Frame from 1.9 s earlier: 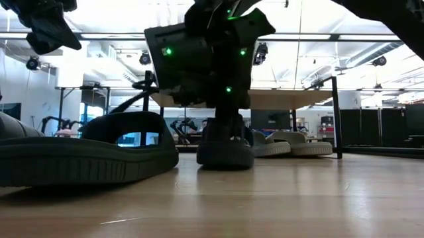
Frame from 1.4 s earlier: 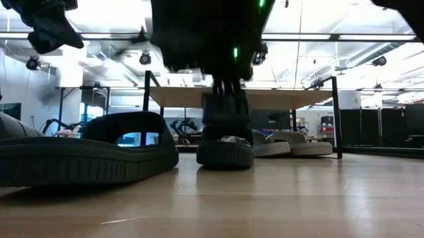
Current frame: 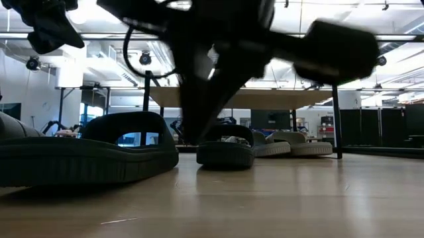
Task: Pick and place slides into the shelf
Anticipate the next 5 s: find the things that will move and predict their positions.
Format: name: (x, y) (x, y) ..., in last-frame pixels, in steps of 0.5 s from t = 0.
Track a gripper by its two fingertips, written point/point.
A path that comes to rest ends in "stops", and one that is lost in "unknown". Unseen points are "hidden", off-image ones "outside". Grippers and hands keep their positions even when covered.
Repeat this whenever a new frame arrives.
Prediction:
black slide sandal: (225, 148) (225, 148) (234, 147) (240, 147) (240, 147) (240, 147) (231, 146) (221, 146) (216, 145) stops
robot's right gripper: (194, 139)/(195, 139) (219, 167)/(219, 167) (244, 167)/(245, 167) (227, 155)/(227, 155) (227, 127)/(227, 127) (305, 145)/(305, 145) (295, 163)/(295, 163) (270, 156)/(270, 156) (255, 143)/(255, 143) (199, 83)/(199, 83) (120, 102)/(120, 102)

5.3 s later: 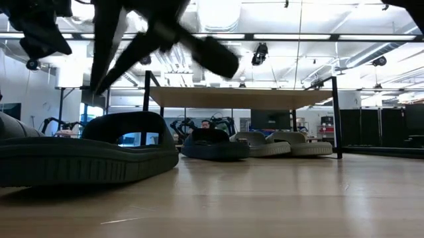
black slide sandal: (91, 152) (91, 152) (91, 152) (91, 152) (112, 151) (133, 150) (151, 145) (162, 147) (166, 147) stops
robot's left gripper: (70, 55)/(70, 55) (68, 54)/(68, 54) (67, 60)/(67, 60) (65, 66)/(65, 66) stops
robot's right gripper: (98, 90)/(98, 90) (58, 40)/(106, 69) outside outside (19, 157)/(20, 158) (76, 157)/(76, 157) (138, 152)/(138, 153) (167, 144)/(168, 145) (161, 119)/(162, 119) (162, 148)/(163, 148) (158, 169)/(159, 169)

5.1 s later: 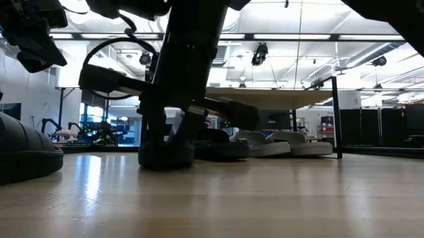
robot's right gripper: (160, 168)/(160, 168) (164, 158)/(164, 158) (157, 152)/(157, 152) (152, 151)/(152, 151) (180, 143)/(180, 143) (215, 121)/(216, 121) (211, 148)/(211, 148) (228, 150)/(228, 150) (218, 150)/(218, 150) (219, 150)/(219, 150) (255, 121)/(255, 121)

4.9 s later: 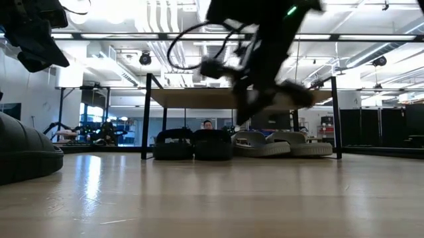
robot's right gripper: (234, 127)/(234, 127) (285, 118)/(291, 119) (276, 124)/(277, 124) (274, 128)/(274, 128) (273, 139)/(274, 139) (272, 149)/(272, 149) (250, 145)/(251, 145) (257, 120)/(257, 120) (323, 120)/(324, 120) stops

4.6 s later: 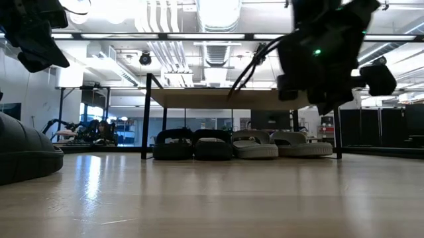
robot's left gripper: (66, 68)/(66, 67) (66, 70)/(66, 70) (67, 71)/(67, 71) (69, 71)/(69, 71) (69, 71)/(69, 71) (68, 71)/(68, 71) (68, 71)/(68, 71) (79, 37)/(79, 37) outside outside outside
robot's right gripper: (321, 114)/(321, 114) (315, 119)/(316, 119) (315, 138)/(315, 138) (313, 140)/(313, 140) (303, 151)/(303, 151) (291, 142)/(292, 142) (244, 88)/(244, 89) (155, 10)/(178, 31) outside outside outside

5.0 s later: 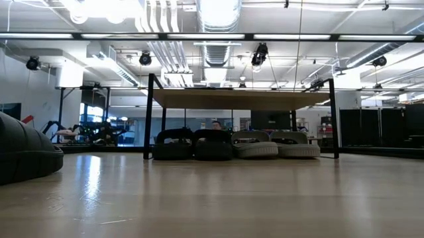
robot's left gripper: outside outside outside outside (106, 24)/(106, 24) (191, 24)/(191, 24) (218, 72)/(218, 72) (218, 78)/(218, 78) (218, 80)/(218, 80) (218, 79)/(219, 82) (219, 75)/(221, 79)
robot's right gripper: outside outside outside/(308, 1) outside outside outside outside outside stops

